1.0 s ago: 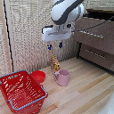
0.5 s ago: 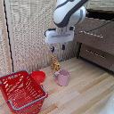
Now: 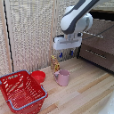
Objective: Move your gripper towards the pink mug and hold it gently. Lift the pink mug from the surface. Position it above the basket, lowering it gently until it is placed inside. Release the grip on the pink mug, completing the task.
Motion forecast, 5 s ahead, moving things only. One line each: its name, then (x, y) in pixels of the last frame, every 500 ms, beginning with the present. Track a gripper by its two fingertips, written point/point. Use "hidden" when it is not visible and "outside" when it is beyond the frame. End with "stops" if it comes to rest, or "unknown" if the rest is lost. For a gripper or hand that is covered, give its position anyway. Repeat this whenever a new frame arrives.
pink mug: (63, 78) (63, 78) (63, 78) (63, 78) (63, 78) (64, 78) (64, 76) (63, 69) (60, 59) (58, 49) (47, 49)
gripper: (71, 55)/(62, 56) (75, 62)/(66, 64) (77, 70)/(68, 72) (76, 77)/(67, 79) (75, 76)/(68, 78) (71, 77)/(70, 77) (71, 76)/(71, 76) (70, 69)/(70, 69) (69, 59)/(69, 59) (64, 50)/(64, 50) (54, 45)/(53, 45)

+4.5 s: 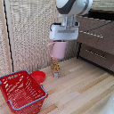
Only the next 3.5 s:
pink mug: (58, 49) (47, 49) (36, 49) (24, 60) (19, 76) (19, 88) (20, 95) (20, 98)
gripper: (64, 50)/(64, 50) (54, 45)/(53, 45) (43, 45)/(42, 45) (33, 57)/(32, 57) (26, 75)/(25, 75) (26, 87)/(25, 87) (26, 90)/(25, 91) (29, 90)/(19, 93)

